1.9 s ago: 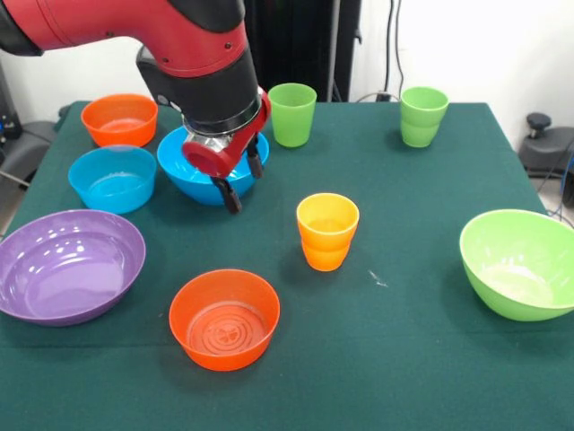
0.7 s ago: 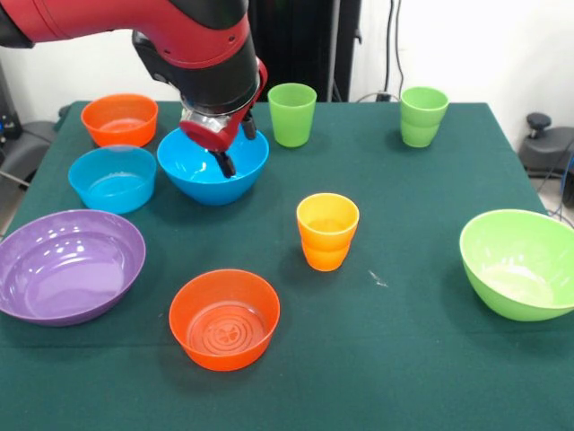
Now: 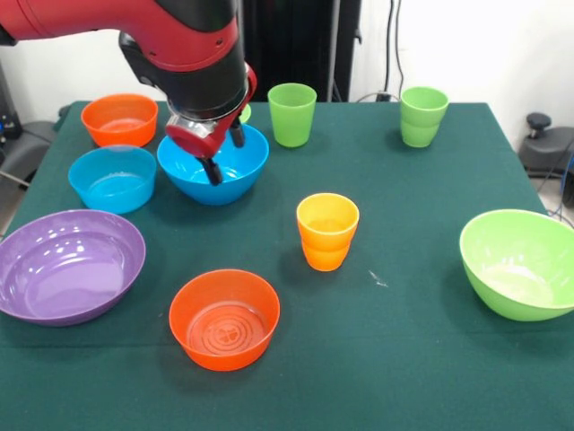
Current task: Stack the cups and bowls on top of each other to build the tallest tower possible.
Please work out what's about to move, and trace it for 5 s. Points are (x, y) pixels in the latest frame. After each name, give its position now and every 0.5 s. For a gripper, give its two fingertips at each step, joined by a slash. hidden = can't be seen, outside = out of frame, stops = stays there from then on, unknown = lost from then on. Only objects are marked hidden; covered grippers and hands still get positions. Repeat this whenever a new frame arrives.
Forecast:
gripper: (241, 147)/(224, 174) (234, 156)/(218, 183) (229, 164)/(214, 190) (215, 169)/(200, 194) (203, 169)/(188, 193) (203, 169)/(188, 194) (206, 171)/(192, 195) (209, 172)/(195, 196) (206, 171)/(192, 195) (206, 171)/(192, 195) (210, 178)/(197, 201)

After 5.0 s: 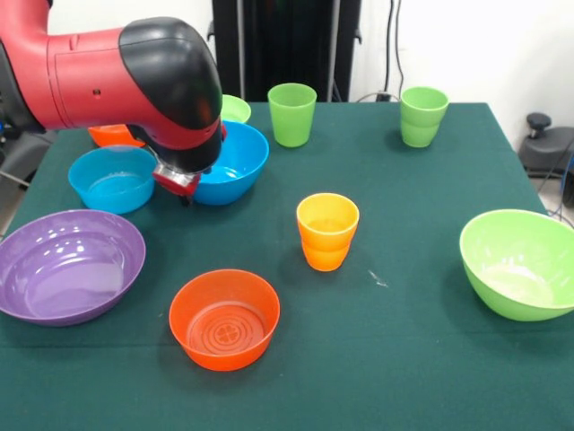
large blue bowl: (213, 163) (213, 163) (215, 162) (221, 159) (223, 158) (227, 161) (223, 156) (223, 152) (249, 141) (273, 135) (300, 137)
gripper: (210, 178)/(197, 201) (215, 183)/(202, 207) (217, 183)/(204, 207) (212, 196)/(212, 196) (213, 196)/(213, 196) (209, 196)/(209, 196) (193, 187)/(193, 187) (191, 183)/(191, 183) (216, 176)/(216, 176) (238, 171)/(238, 171) (265, 177)/(265, 177)

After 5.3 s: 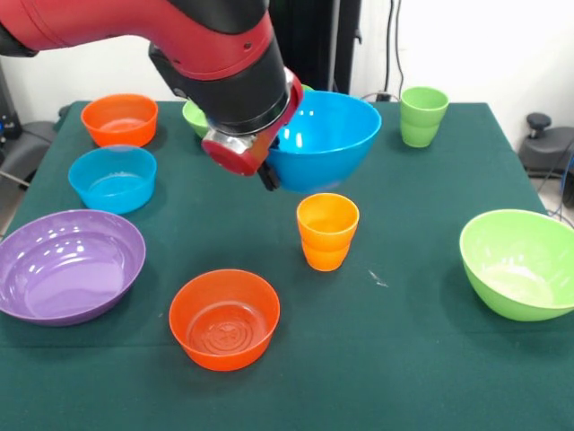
large blue bowl: (317, 139) (335, 139) (340, 145) (347, 154) (343, 155) (332, 160) (321, 171) (317, 177) (321, 173) (338, 166) (352, 158)
gripper: (281, 178)/(281, 178) (299, 178)/(299, 178) (302, 184)/(302, 184) (306, 192)/(306, 192) (302, 194)/(302, 194) (290, 198)/(290, 198) (280, 208)/(280, 208) (276, 212)/(276, 212) (277, 207)/(277, 207) (296, 203)/(296, 203) (312, 194)/(312, 194)

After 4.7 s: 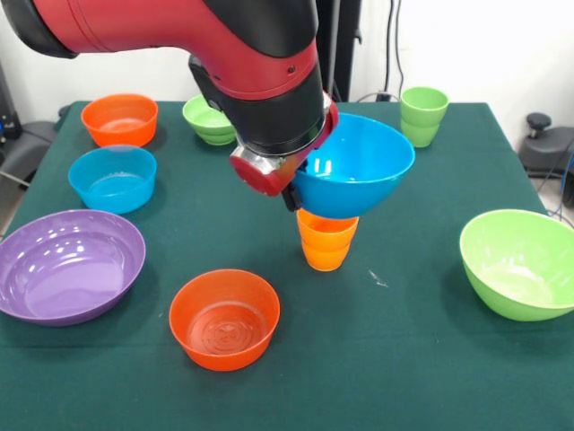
large blue bowl: (347, 163) (356, 155) (355, 149) (344, 148) (335, 154) (330, 167) (327, 171) (326, 172) (328, 172) (335, 172) (342, 170)
gripper: (303, 200)/(303, 200) (315, 191)/(315, 191) (316, 185)/(316, 185) (302, 183)/(302, 183) (292, 192)/(292, 192) (287, 203)/(287, 203) (285, 204)/(285, 204) (286, 203)/(286, 203) (285, 204)/(285, 204) (294, 204)/(294, 204) (302, 203)/(302, 203)

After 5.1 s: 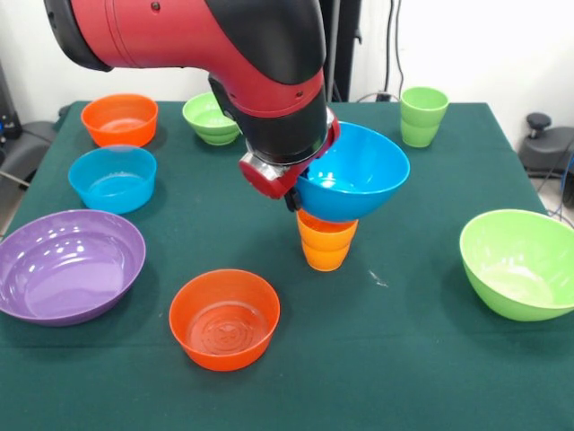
large blue bowl: (343, 170) (338, 169) (332, 173) (329, 174) (330, 173) (331, 172) (332, 172) (332, 172) (332, 172) (332, 172) (327, 175)
gripper: (303, 202)/(303, 202) (299, 200)/(299, 200) (294, 207)/(294, 207) (294, 207)/(294, 207) (295, 206)/(295, 206) (296, 205)/(296, 205) (299, 205)/(299, 205) (298, 205)/(298, 205) (299, 205)/(299, 205) (299, 205)/(299, 205) (310, 194)/(287, 216)

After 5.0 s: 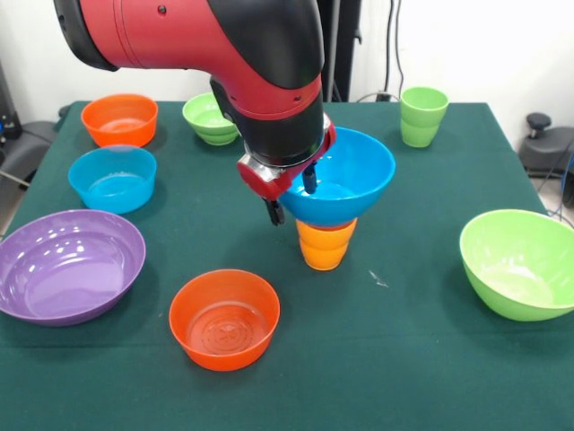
gripper: (310, 194)/(287, 216) (310, 194)/(286, 216) (310, 193)/(286, 215) (309, 187)/(285, 209) (312, 178)/(287, 199) (294, 157)/(264, 178) (269, 107)/(234, 126) (257, 84)/(218, 104) (238, 14)/(196, 29) outside outside

